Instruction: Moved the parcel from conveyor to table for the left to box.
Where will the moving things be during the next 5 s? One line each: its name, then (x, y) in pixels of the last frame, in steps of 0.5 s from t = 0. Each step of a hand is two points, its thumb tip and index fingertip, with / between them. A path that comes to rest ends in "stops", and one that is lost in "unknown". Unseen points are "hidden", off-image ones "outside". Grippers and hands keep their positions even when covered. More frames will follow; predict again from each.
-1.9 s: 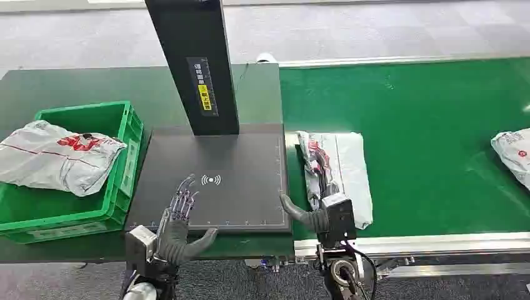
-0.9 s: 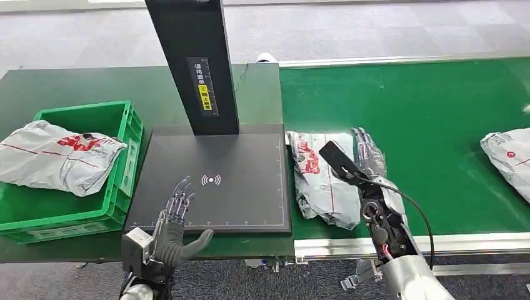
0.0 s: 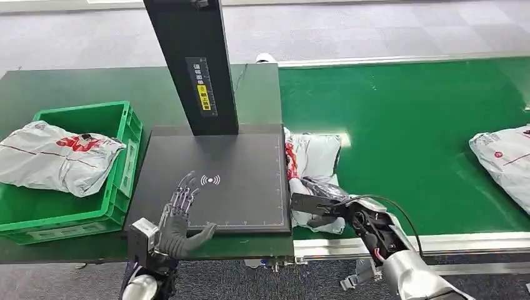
small white parcel with red print: (315, 180) (311, 180) (313, 179) (315, 163) (317, 147) (267, 174) (240, 190) (238, 192) (246, 187) (251, 184) (255, 184)
large white parcel with red and black print: (523, 172) (519, 174) (517, 176) (513, 177) (510, 178) (506, 179) (501, 180) (497, 181) (492, 181) (487, 182) (482, 182)
left robot hand: (214, 225)/(194, 172) (214, 224)/(194, 172) (211, 227)/(190, 177) (195, 226)/(168, 177) (178, 225)/(145, 177) (175, 216)/(138, 169) (179, 205)/(144, 156) (182, 201)/(148, 153) (183, 201)/(149, 153) (193, 204)/(160, 153) (222, 206)/(190, 153)
right robot hand: (311, 223)/(301, 179) (305, 212)/(299, 182) (308, 203)/(309, 177) (313, 175)/(315, 143) (317, 147)/(320, 109) (262, 181)/(255, 148) (230, 202)/(212, 178) (230, 203)/(216, 174) (243, 189)/(251, 135) (255, 181)/(277, 117) (263, 178)/(291, 111)

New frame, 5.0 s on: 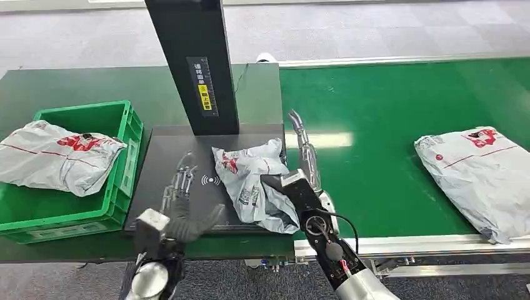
small white parcel with red print: (255, 184) (255, 184) (256, 181) (257, 179) (256, 177) (254, 175) (234, 167) (212, 162) (206, 162) (158, 160) (87, 164)
large white parcel with red and black print: (482, 182) (477, 182) (472, 183) (468, 183) (463, 183) (458, 184) (450, 183) (445, 183) (440, 183) (435, 184) (431, 184)
left robot hand: (222, 206)/(190, 153) (257, 211)/(239, 150) (275, 202)/(266, 144) (283, 192)/(279, 147) (279, 190)/(276, 153) (272, 189)/(270, 160) (234, 178)/(230, 155) (210, 170)/(204, 150) (200, 172)/(191, 152) (153, 174)/(127, 148) (84, 186)/(36, 154)
right robot hand: (263, 178)/(291, 111) (260, 180)/(286, 114) (263, 176)/(286, 114) (272, 176)/(294, 120) (272, 174)/(294, 120) (270, 171)/(292, 119) (255, 161)/(283, 108) (249, 160)/(277, 104) (248, 165)/(277, 105) (249, 167)/(277, 108) (248, 171)/(275, 111)

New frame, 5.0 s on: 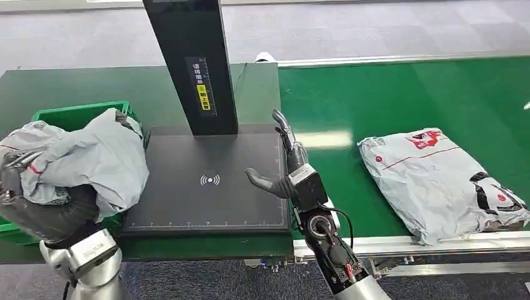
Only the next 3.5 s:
small white parcel with red print: (87, 164) (67, 175) (58, 181) (59, 182) stops
large white parcel with red and black print: (431, 184) (426, 185) (420, 185) (415, 185) (409, 185) (403, 185) (398, 186) (395, 186)
left robot hand: (84, 186)/(36, 154) (74, 173)/(42, 150) (74, 161)/(50, 146) (81, 163)/(43, 131) (83, 154)/(10, 127) (140, 168)/(77, 126) (194, 189)/(152, 135) (212, 204)/(182, 151)
right robot hand: (248, 171)/(275, 111) (245, 175)/(271, 115) (239, 180)/(263, 119) (235, 183)/(256, 123) (236, 184)/(257, 123) (244, 186)/(267, 127) (256, 189)/(280, 134) (265, 190)/(290, 139)

